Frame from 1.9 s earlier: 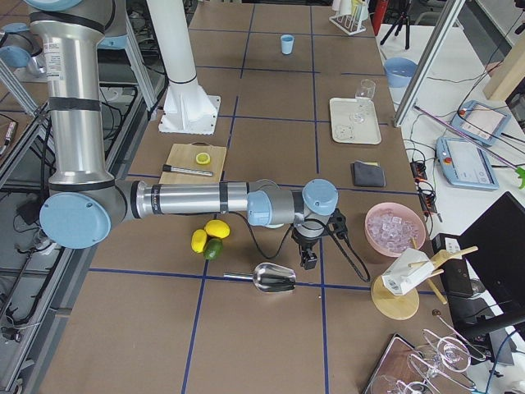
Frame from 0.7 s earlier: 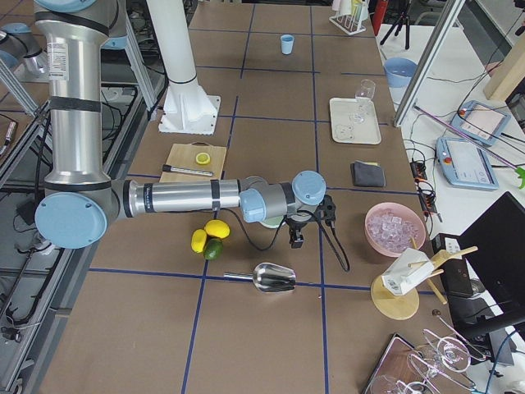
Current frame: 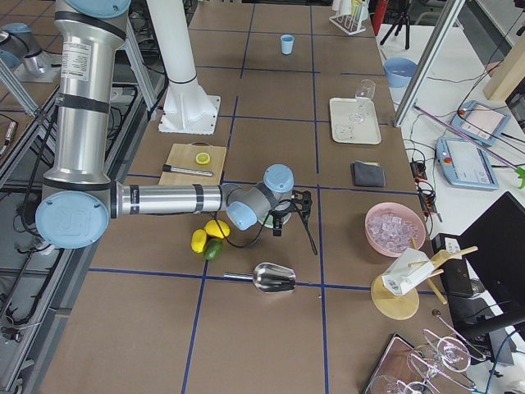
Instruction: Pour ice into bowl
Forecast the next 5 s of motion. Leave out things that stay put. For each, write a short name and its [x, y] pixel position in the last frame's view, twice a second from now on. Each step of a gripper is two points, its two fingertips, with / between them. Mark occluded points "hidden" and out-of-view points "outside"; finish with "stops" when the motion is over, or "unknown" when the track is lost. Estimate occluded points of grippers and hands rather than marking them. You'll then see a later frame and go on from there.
pale green bowl: [274, 215] [275, 209] [277, 202] [278, 196] [287, 157] [289, 116] [287, 101] [285, 97] stops
robot's left gripper: outside outside outside outside outside outside outside outside outside [300, 10]/[294, 15] [291, 21]/[288, 24]
robot's right gripper: [279, 208]/[278, 231] [273, 214]/[271, 233] [271, 223]/[271, 230] [274, 208]/[273, 209] [281, 168]/[281, 169] [284, 124]/[284, 125] [280, 101]/[280, 102] [280, 102]/[280, 103] [283, 92]/[278, 102] [297, 86]/[289, 101] [300, 95]/[294, 112]

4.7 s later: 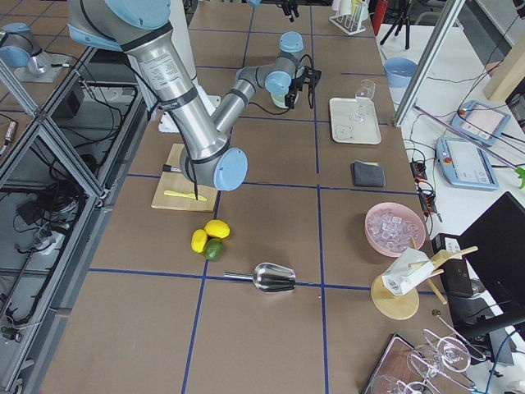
robot's left gripper: [297, 16]/[292, 21] [288, 24]/[285, 28] [283, 26]/[281, 31] [278, 31]/[276, 37] [279, 35]/[277, 41] [282, 41]/[280, 48] [284, 39]/[282, 47] [286, 41]/[285, 49] [289, 40]/[288, 48] [292, 41]/[291, 49] [293, 42]/[293, 50]

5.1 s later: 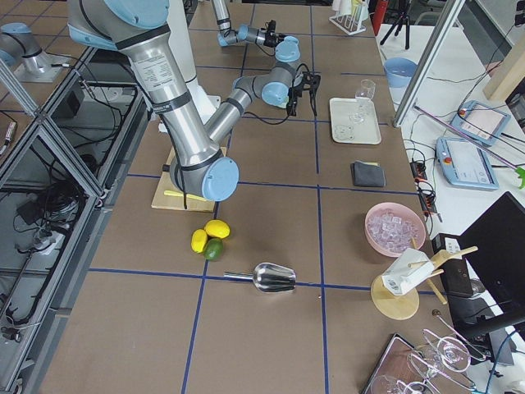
light blue cup: [290, 45] hidden hidden hidden hidden hidden hidden hidden hidden [282, 64] [284, 56]
robot's left gripper: [294, 43]/[294, 50] [296, 44]/[293, 52] [295, 47]/[290, 56] [292, 63]/[285, 74] [292, 70]/[286, 81] [292, 73]/[286, 81] [294, 76]/[288, 81] [295, 75]/[290, 79] [297, 72]/[291, 78] [293, 66]/[286, 77] [293, 59]/[289, 68]
robot's right gripper: [299, 97]/[294, 114] [299, 96]/[294, 114] [300, 99]/[295, 116] [305, 104]/[298, 121] stops

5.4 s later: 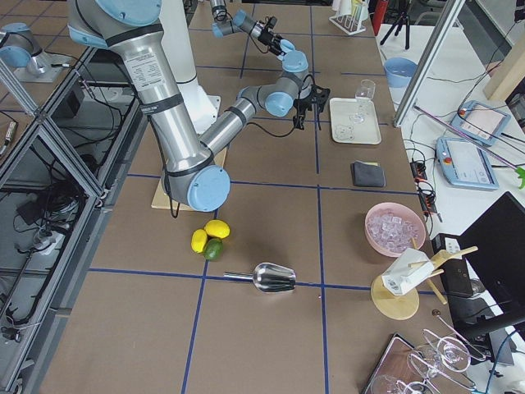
light blue cup: [285, 49] [287, 43] [288, 37] [288, 39] [288, 42] stops
robot's left gripper: [290, 50]/[287, 56] [289, 36]/[288, 42] [293, 35]/[292, 40] [293, 38]/[293, 44] [293, 39]/[293, 45] [292, 40]/[292, 47] [290, 41]/[289, 49] [285, 43]/[283, 52] [279, 41]/[275, 49] [270, 35]/[264, 43] [268, 26]/[259, 33]
robot's right gripper: [309, 111]/[302, 128] [313, 128]/[305, 146] [312, 135]/[305, 154] [312, 135]/[304, 154] [312, 135]/[304, 154] [312, 134]/[305, 153] [312, 133]/[305, 152] [312, 131]/[305, 150] [313, 129]/[305, 148] [313, 129]/[305, 148] [308, 116]/[300, 135]

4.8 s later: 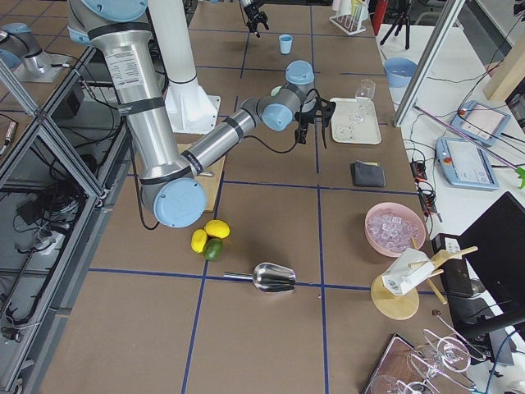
pale green bowl: [285, 97] [285, 97] [285, 97] [285, 97] [285, 97] [285, 97] [286, 97] [289, 98] [285, 128] [281, 159] [278, 181]
robot's left gripper: [267, 29]/[259, 37] [273, 22]/[263, 29] [288, 13]/[279, 21] [301, 6]/[293, 13] stops
robot's right gripper: [311, 123]/[303, 142] [299, 102]/[291, 120] [285, 86]/[276, 102] [286, 84]/[278, 98] [284, 94]/[279, 105] [281, 98]/[276, 107] [279, 104]/[278, 105] [282, 105]/[282, 105] [282, 130]/[281, 131] [275, 181]/[274, 182] [271, 206]/[271, 207]

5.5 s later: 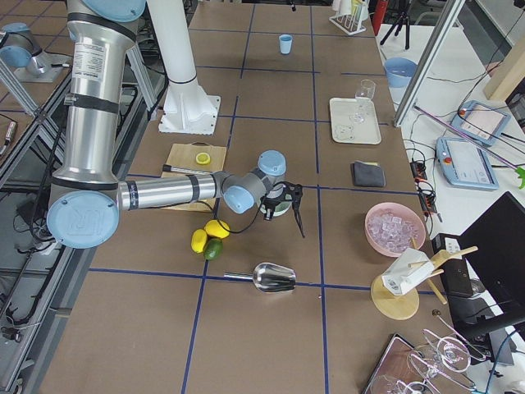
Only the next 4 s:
robot's left gripper: [302, 3]/[294, 10] [302, 2]/[294, 10] [301, 3]/[294, 10] [296, 0]/[292, 7] outside stops
robot's right gripper: [270, 214]/[270, 215] [272, 215]/[271, 222] [284, 207]/[279, 230] [286, 226]/[286, 252] [283, 237]/[287, 265] [284, 234]/[289, 261] [287, 229]/[292, 255] [288, 226]/[294, 253] [284, 228]/[289, 255]

